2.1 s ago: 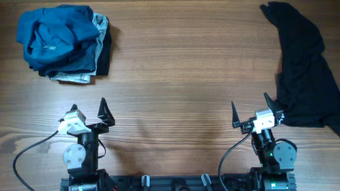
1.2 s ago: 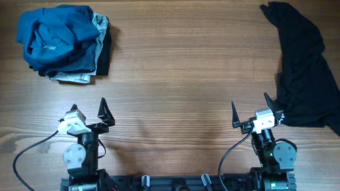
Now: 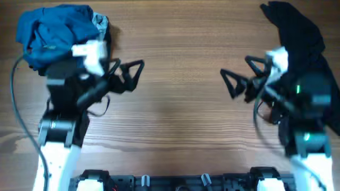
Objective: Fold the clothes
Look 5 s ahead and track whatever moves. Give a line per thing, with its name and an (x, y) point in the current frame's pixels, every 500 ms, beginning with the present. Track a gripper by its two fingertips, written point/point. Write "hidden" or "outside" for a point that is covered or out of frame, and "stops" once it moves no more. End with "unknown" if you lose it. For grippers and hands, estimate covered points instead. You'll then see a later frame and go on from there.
black T-shirt: (305, 74) (305, 74) (305, 74) (305, 74) (305, 74) (304, 73) (276, 69) (225, 66) (210, 67) stops
robot's left gripper: (119, 60)/(141, 63) (135, 67)/(160, 67) (140, 73)/(164, 73) (148, 75)/(173, 77) (146, 73)/(171, 75) (147, 70)/(172, 72) (149, 65)/(171, 67) (137, 60)/(164, 63) (142, 65)/(168, 68) (156, 85)/(168, 84) (160, 90)/(174, 91)
robot's right gripper: (223, 70)/(245, 59) (224, 70)/(247, 70) (269, 69)/(292, 85) (268, 90)/(287, 103) (278, 94)/(291, 105) (281, 109)/(283, 110) (282, 62)/(283, 62) (213, 46)/(213, 46) (232, 35)/(248, 39) (248, 41)/(265, 46) (249, 42)/(267, 46)

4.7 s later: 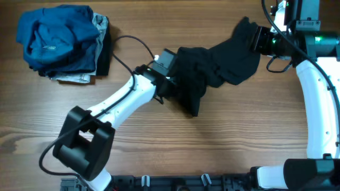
black T-shirt: (210, 67) (210, 67) (199, 67) (182, 66) (167, 68) (162, 73) (162, 73) (164, 73) (169, 73) stops
robot's left gripper: (161, 89)/(176, 90) (164, 89)/(172, 90) (166, 90)/(175, 91) (162, 84)/(162, 84) (135, 11)/(135, 11) (132, 32)/(132, 32) (139, 49)/(143, 49) (138, 50)/(141, 50) (170, 91)/(186, 95) (154, 109)/(168, 110) (165, 99)/(175, 97)
robot's right gripper: (249, 41)/(266, 46) (249, 42)/(267, 46) (250, 41)/(268, 46) (250, 42)/(268, 46) (231, 55)/(245, 57) (172, 78)/(185, 74) (169, 79)/(175, 78) (212, 54)/(213, 54) (238, 52)/(238, 52) stops

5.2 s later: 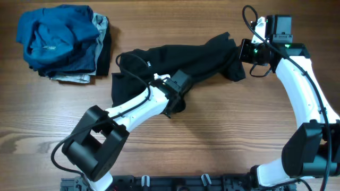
black T-shirt: (172, 73) (186, 67) (195, 70) (193, 85) (196, 84) (200, 78) (204, 71) stops
robot's left gripper: (163, 106)/(171, 104) (144, 58)/(144, 58) (95, 42)/(95, 42) (55, 40)/(55, 40) (115, 18)/(115, 18) (150, 3)/(150, 3) (141, 35)/(165, 32) (151, 55)/(174, 49) (151, 55)/(174, 49) (152, 55)/(175, 49) (148, 61)/(176, 57)
robot's right gripper: (239, 52)/(239, 52) (258, 52)/(258, 52) (303, 53)/(303, 53) (313, 71)/(314, 71) (287, 44)/(287, 44) (254, 22)/(255, 22) (244, 17)/(264, 19) (229, 35)/(241, 39) (241, 36)/(241, 36) (273, 7)/(293, 19) (273, 26)/(299, 43)

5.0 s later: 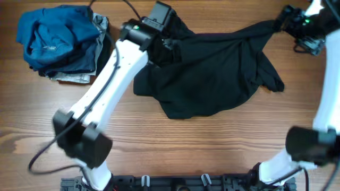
black T-shirt: (205, 69) (205, 69) (205, 68) (204, 64) (202, 64) (202, 65) (202, 68) (199, 73) stops
robot's left gripper: (148, 61)/(176, 57) (165, 104)/(190, 105) (183, 117)/(192, 117) (149, 87)/(149, 87) (143, 81)/(143, 81) (143, 81)/(143, 81) (143, 81)/(143, 81) (134, 108)/(146, 105) (156, 110)/(160, 110) (157, 102)/(159, 102) (150, 107)/(150, 107)
robot's right gripper: (273, 26)/(299, 43) (264, 80)/(290, 97) (262, 79)/(287, 95) (260, 82)/(285, 98) (241, 105)/(251, 112) (228, 102)/(236, 106) (263, 108)/(263, 108) (264, 103)/(265, 104) stops

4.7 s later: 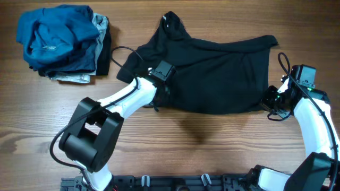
black T-shirt: (199, 73) (198, 73) (198, 73) (197, 73) (195, 75) (192, 78) (192, 81) (198, 86) (197, 85) (196, 84) (197, 88)
robot's left gripper: (158, 103)/(158, 103) (157, 98)/(157, 98) (140, 87)/(158, 86) (151, 84)/(163, 89) (149, 92)/(149, 92) (135, 80)/(135, 80) (132, 87)/(132, 87) (139, 67)/(139, 67) (135, 71)/(136, 71) (131, 82)/(131, 82) (140, 75)/(146, 75)
robot's right gripper: (264, 103)/(264, 103) (263, 105)/(263, 105) (263, 105)/(263, 105) (262, 104)/(262, 104) (262, 104)/(262, 104) (275, 103)/(275, 103) (279, 105)/(279, 105) (268, 100)/(269, 100) (264, 105)/(264, 105) (265, 115)/(265, 116) (254, 108)/(260, 113)

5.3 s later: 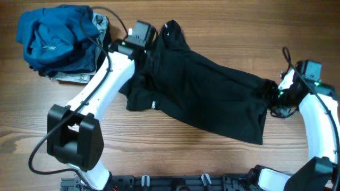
black T-shirt: (197, 88) (197, 88) (196, 88) (196, 87) (195, 86) (192, 79) (189, 71) stops
robot's left gripper: (127, 65)/(153, 65) (153, 31)/(174, 37) (164, 36)/(171, 39) (163, 22)/(163, 22) (162, 22)/(162, 22) (159, 24)/(159, 24) (144, 11)/(144, 11) (147, 21)/(149, 22) (148, 30)/(159, 32) (152, 41)/(152, 41) (145, 31)/(145, 31)
robot's right gripper: (252, 94)/(268, 106) (252, 76)/(269, 86) (252, 77)/(269, 87) (258, 72)/(271, 78) (264, 83)/(275, 90) (270, 78)/(270, 79) (275, 50)/(275, 50) (272, 58)/(272, 58) (272, 58)/(272, 58) (272, 57)/(272, 57) (267, 62)/(267, 62)

